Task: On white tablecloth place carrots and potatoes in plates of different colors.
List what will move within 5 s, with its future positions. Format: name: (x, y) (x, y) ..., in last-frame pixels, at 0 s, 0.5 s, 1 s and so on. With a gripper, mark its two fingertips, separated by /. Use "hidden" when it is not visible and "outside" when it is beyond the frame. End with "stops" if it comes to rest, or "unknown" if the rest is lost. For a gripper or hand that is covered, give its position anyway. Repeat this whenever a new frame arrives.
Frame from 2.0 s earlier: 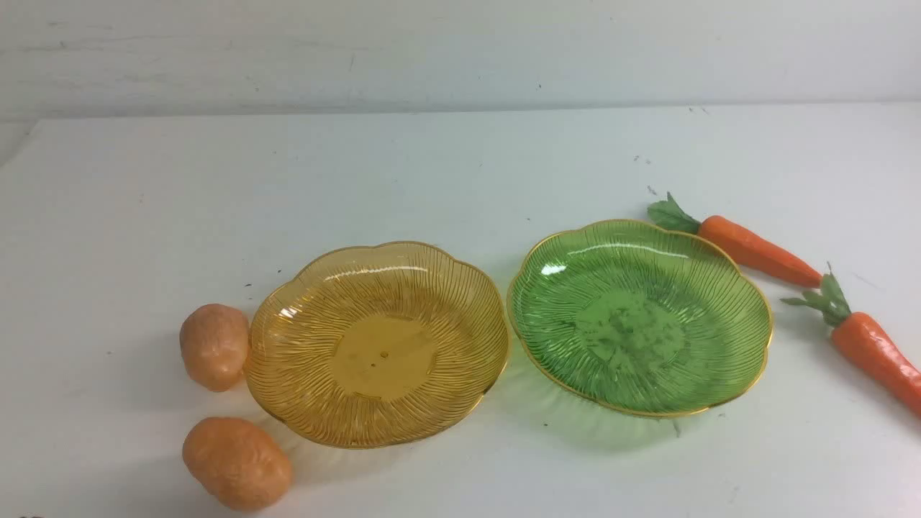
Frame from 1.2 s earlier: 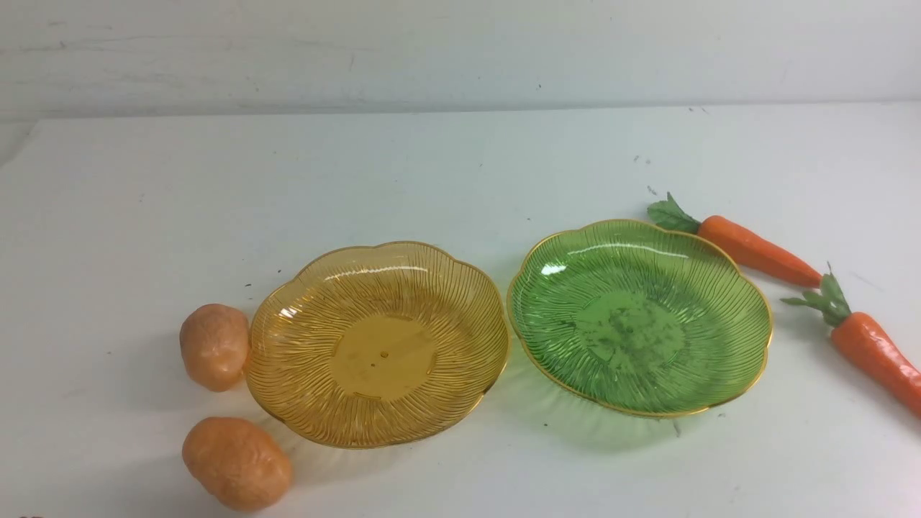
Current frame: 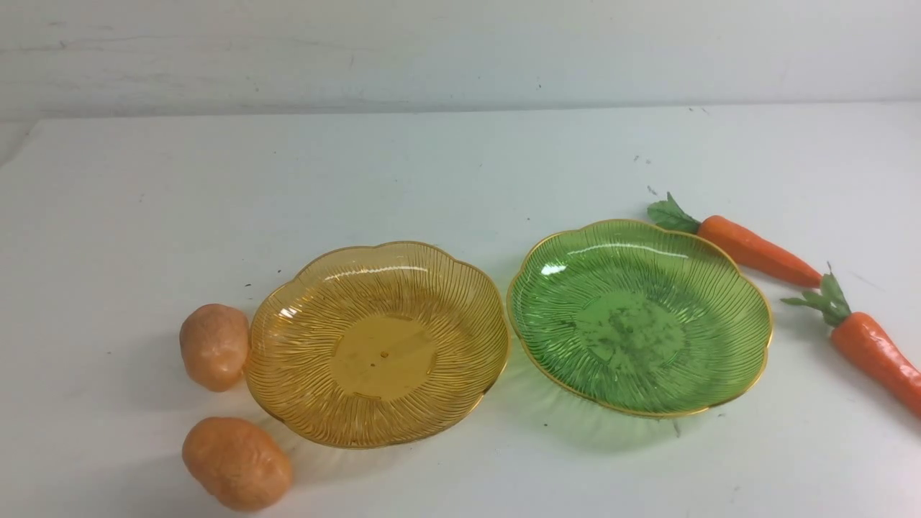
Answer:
large brown potato: (236, 463) (236, 463) (236, 463) (236, 463) (231, 464) (212, 468) (224, 454) (296, 410) (368, 366) (406, 353) (411, 350)
robot's left gripper: outside (113, 489)/(113, 489) (206, 409)/(206, 409) (141, 483)/(154, 480) (166, 451)/(246, 420) (169, 474)/(246, 445) (208, 314)/(257, 299) (329, 340)/(396, 330) (118, 286)/(119, 286) (169, 303)/(207, 297) (175, 335)/(243, 323)

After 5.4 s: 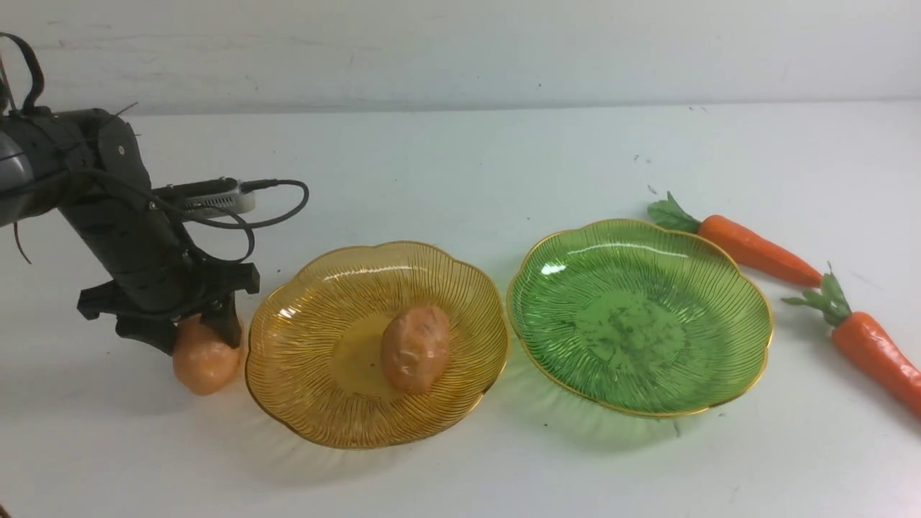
small brown potato: (207, 351) (197, 259) (317, 321) (339, 324) (352, 326) stops
orange carrot with green leaves: (871, 351) (871, 351) (871, 351) (871, 351) (871, 351) (871, 351) (833, 340) (741, 311) (648, 282) (632, 298) (626, 305)
robot's left gripper: (178, 341)/(220, 335) (164, 245)/(209, 243) (293, 304)/(349, 310) (302, 219)/(345, 228) (324, 220)/(324, 220) stops
robot's right gripper: outside outside outside outside outside (880, 370)/outside (891, 398)/outside (907, 282)/outside (643, 307)/(683, 295) (678, 254)/(726, 237) (779, 243)/(799, 238)

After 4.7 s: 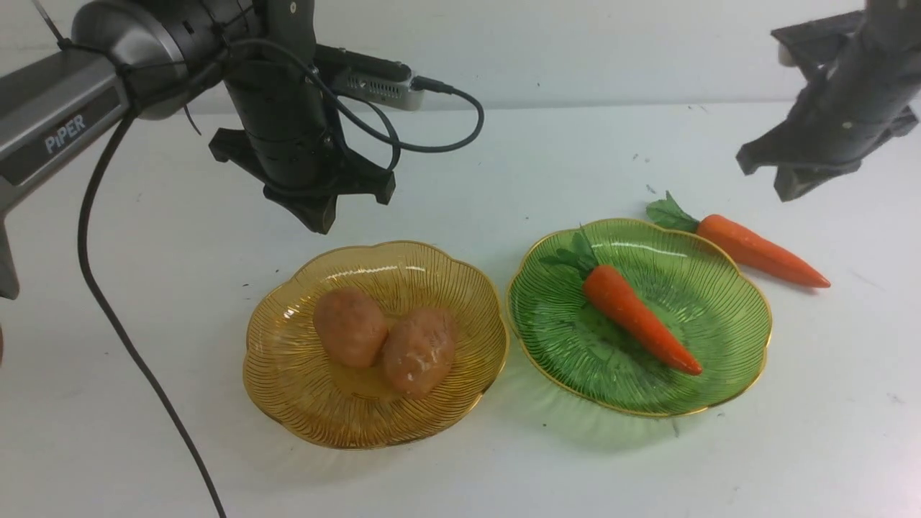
orange carrot with green leaves: (740, 243) (740, 243) (750, 230) (744, 217) (699, 255) (668, 311) stops
robot's left gripper: (326, 224)/(326, 224) (326, 224)/(326, 224) (326, 224)/(326, 224) (320, 222)/(320, 222) (320, 222)/(320, 222) (303, 153)/(303, 153) (310, 156)/(310, 156) (314, 157)/(314, 157) (314, 157)/(314, 157) (315, 157)/(315, 157) (300, 126)/(300, 126)
robot's right gripper: (761, 205)/(770, 203) (760, 265)/(805, 250) (763, 283)/(794, 269) (742, 235)/(767, 235) (686, 334)/(728, 327) (874, 323)/(914, 314) outside outside outside outside outside

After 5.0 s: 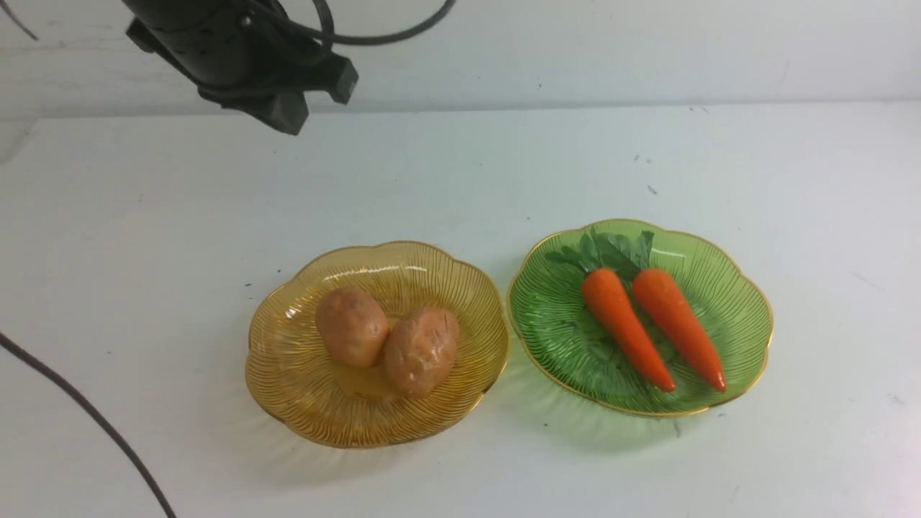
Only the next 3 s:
robot's left gripper: (302, 131)/(303, 131) (155, 228)/(155, 228) (139, 420)/(139, 420) (138, 480)/(138, 480) outside outside outside

